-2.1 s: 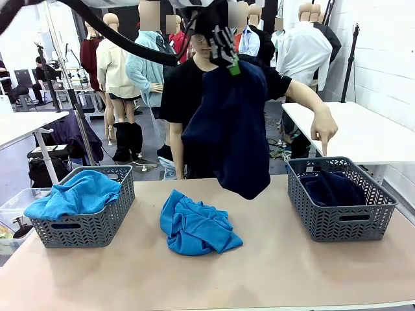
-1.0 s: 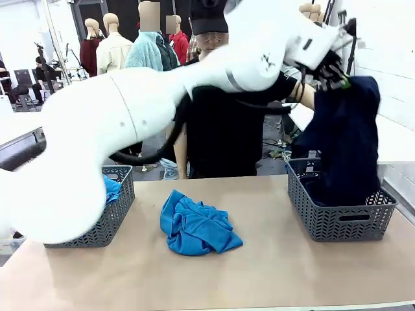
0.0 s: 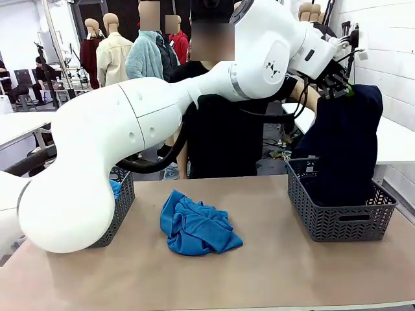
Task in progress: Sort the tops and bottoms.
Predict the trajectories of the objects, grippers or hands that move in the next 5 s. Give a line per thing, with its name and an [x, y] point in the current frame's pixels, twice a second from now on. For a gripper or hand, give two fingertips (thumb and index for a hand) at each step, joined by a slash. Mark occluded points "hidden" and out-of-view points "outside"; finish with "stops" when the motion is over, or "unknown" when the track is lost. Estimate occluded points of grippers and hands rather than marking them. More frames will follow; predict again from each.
navy garment: [341, 148] [341, 164] [341, 179] [340, 183] stops
hand on the right: [318, 139]/[326, 155] [318, 138]/[326, 154] [318, 138]/[325, 154] [318, 138]/[325, 153] [318, 137]/[325, 153] [317, 136]/[324, 152] [315, 133]/[322, 150] [293, 133]/[289, 143] [264, 176]/[268, 185] [260, 176]/[264, 185] [259, 176]/[262, 185]
robot's left gripper: [358, 91]/[358, 90] [344, 115]/[344, 114] [351, 156]/[351, 155] [339, 167]/[340, 166] [342, 173]/[342, 165] [334, 179]/[335, 161] [322, 162]/[324, 142] [284, 129]/[281, 111] [247, 109]/[234, 92] [243, 107]/[226, 91] [220, 97]/[202, 83]

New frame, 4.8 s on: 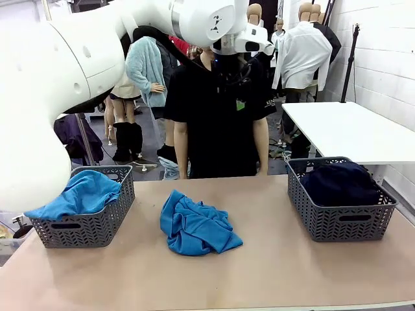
robot's left gripper: [241, 108]/[224, 92] [151, 72]/[125, 61] [45, 111]/[1, 111] [37, 127]/outside [22, 125]/outside outside stops
robot's right gripper: outside outside outside outside outside outside outside outside [340, 114]/[323, 128] [334, 119]/[318, 133] [293, 127]/[282, 143]

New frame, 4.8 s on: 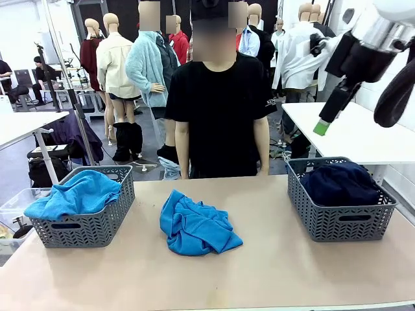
bright blue garment: [198, 225] [198, 225] [198, 225] [198, 225] [198, 225] [198, 225] [198, 225] [198, 224] [198, 222] [198, 214] [201, 170]
robot's right gripper: [330, 118]/[315, 133] [231, 148]/[220, 161] [211, 168]/[194, 176] [211, 166]/[194, 174] [209, 182]/[192, 191] [204, 205]/[187, 217] [202, 209]/[185, 220] [197, 211]/[188, 218] [193, 211]/[191, 213] [193, 199]/[191, 200] [197, 154]/[195, 155]

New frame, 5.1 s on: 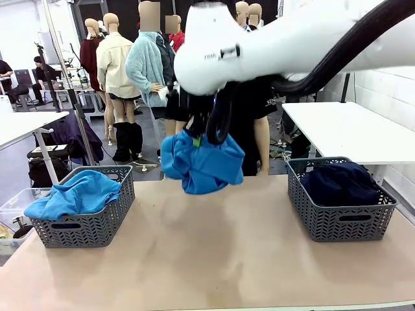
bright blue garment: [202, 161] [200, 126] [200, 129] [200, 130] [200, 130] [200, 130] [185, 124] [159, 115] [127, 133] [126, 142] [112, 139]
hand on the left: [188, 185]/[185, 193] [191, 183]/[188, 191] [169, 163]/[162, 170] [108, 142]/[100, 154] [106, 144]/[98, 157] [104, 146]/[97, 161] [106, 145]/[99, 160] [111, 143]/[103, 158] [113, 142]/[106, 157] outside outside
robot's right gripper: [198, 144]/[196, 146] [197, 108]/[195, 110] [197, 110]/[195, 112] [197, 110]/[195, 112] [197, 110]/[195, 112] [197, 110]/[195, 112] [197, 110]/[195, 112] [160, 94]/[158, 95] [126, 120]/[123, 121] [127, 123]/[124, 124] [119, 122]/[116, 123]

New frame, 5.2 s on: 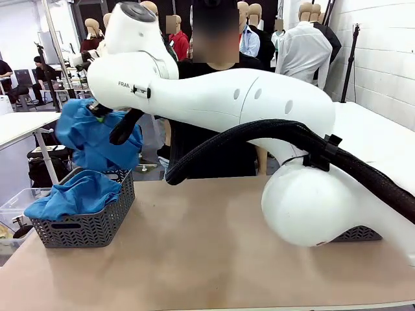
bright blue garment: [99, 136] [77, 161] [88, 177] [90, 183] [89, 189] [91, 190] stops
robot's left gripper: outside outside outside outside outside outside outside outside outside outside [89, 137]/[62, 130]
robot's right gripper: [102, 117]/[100, 118] [85, 145]/[83, 146] [99, 171]/[97, 172] [105, 181]/[103, 182] [109, 172]/[99, 178] [122, 151]/[104, 164] [162, 123]/[145, 138] [174, 120]/[154, 134] [173, 120]/[153, 134] [181, 101]/[161, 116] [235, 55]/[208, 67]

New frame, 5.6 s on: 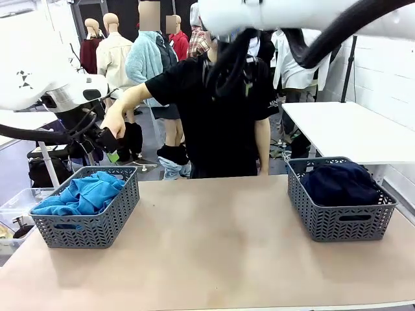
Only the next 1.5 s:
robot's right gripper: [243, 94]/[214, 97] [259, 138]/[229, 140] [252, 124]/[223, 126] [252, 125]/[222, 127]

